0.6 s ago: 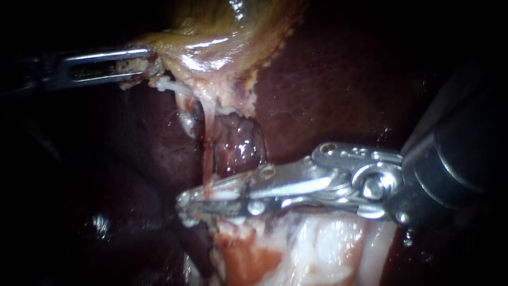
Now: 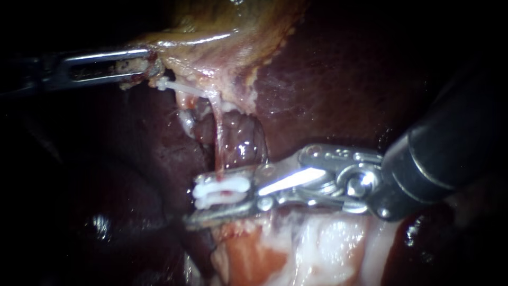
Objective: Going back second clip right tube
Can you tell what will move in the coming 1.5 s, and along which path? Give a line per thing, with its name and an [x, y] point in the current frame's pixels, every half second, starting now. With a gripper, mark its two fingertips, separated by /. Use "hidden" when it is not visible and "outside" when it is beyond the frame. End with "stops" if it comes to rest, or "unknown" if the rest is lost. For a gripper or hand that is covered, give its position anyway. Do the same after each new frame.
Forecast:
white surgical clip: [222, 188] [229, 181] [229, 181] [237, 186]
yellow-green gallbladder: [222, 39] [223, 40] [222, 40] [235, 45]
thin reddish tube: [219, 145] [224, 144] [223, 144] [235, 151]
left gripper: [156, 52]/[159, 71] [155, 54]/[158, 72] [153, 55]/[157, 73] [173, 64]/[176, 83]
right gripper: [196, 179]/[187, 223] [231, 161]/[209, 214] [285, 137]/[278, 190] [305, 134]/[302, 184]

